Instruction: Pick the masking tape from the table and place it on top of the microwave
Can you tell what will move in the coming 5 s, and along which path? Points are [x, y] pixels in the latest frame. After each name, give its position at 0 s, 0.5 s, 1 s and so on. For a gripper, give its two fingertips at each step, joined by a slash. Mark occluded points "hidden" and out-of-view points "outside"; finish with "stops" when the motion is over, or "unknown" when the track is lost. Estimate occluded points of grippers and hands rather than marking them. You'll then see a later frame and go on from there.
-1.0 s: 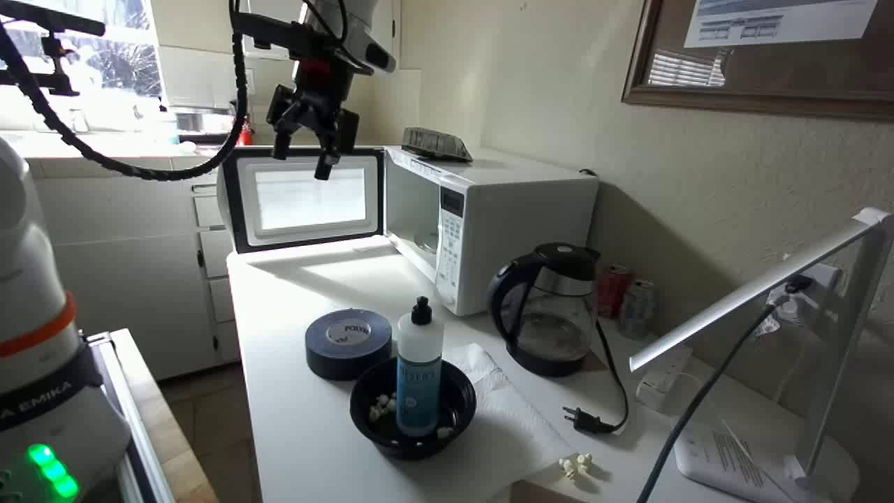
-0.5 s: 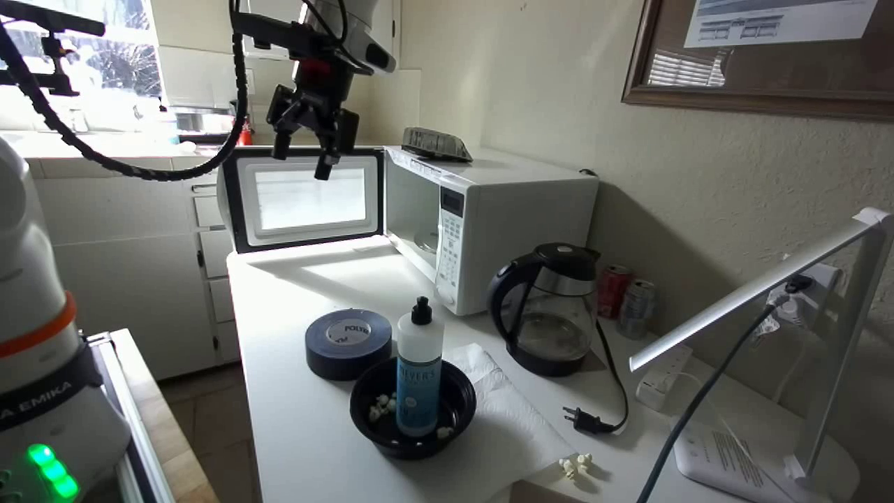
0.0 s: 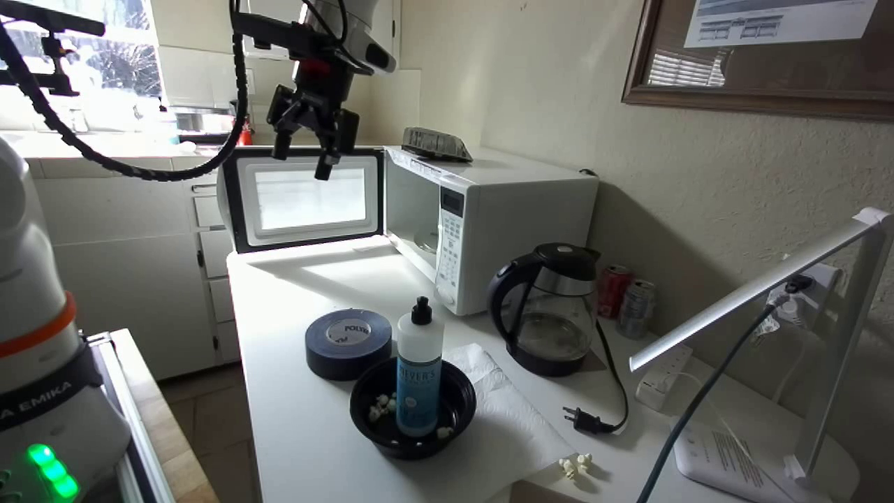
dark blue tape roll: [348, 344] [348, 344] [348, 344] [348, 344] [348, 344] [348, 344] [348, 344] [354, 344] [344, 332] [345, 274] [349, 251]
gripper: [320, 180]/[281, 161] [326, 218]/[290, 201] [324, 248]/[293, 233] [349, 259]/[316, 246] [352, 289]/[318, 276] [339, 318]/[304, 302] [343, 332]/[308, 316] [341, 335]/[321, 327] [329, 326]/[311, 322] [325, 274]/[304, 275] [332, 248]/[309, 251]

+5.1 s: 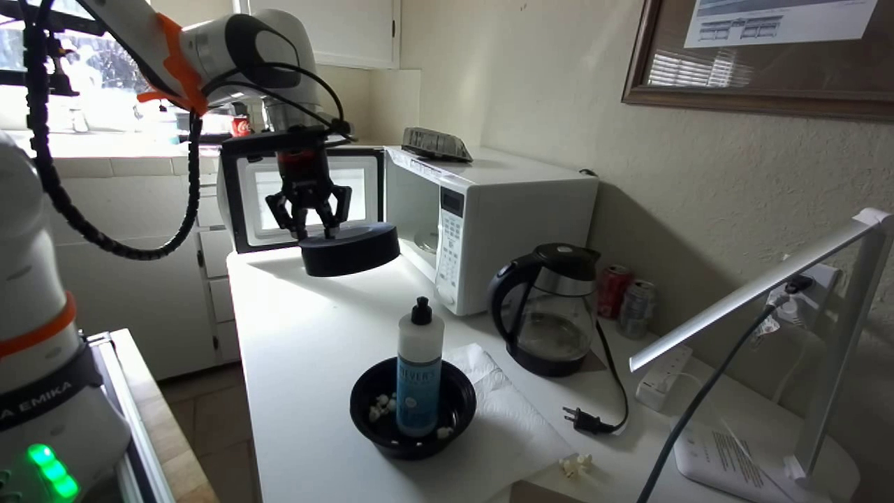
dark blue tape roll: [349, 249] [372, 199] [394, 149] [401, 140] [414, 136] [456, 104] [479, 87] [469, 110] [483, 129] [497, 132] [508, 137]
gripper: [332, 249]/[308, 251] [341, 230]/[318, 234] [375, 155]/[352, 162] [381, 146]/[358, 153] [388, 146]/[365, 154] [440, 105]/[415, 113] [458, 91]/[435, 98] [446, 113]/[423, 115] [464, 127]/[442, 124] [493, 123]/[474, 122] [493, 137]/[475, 136]

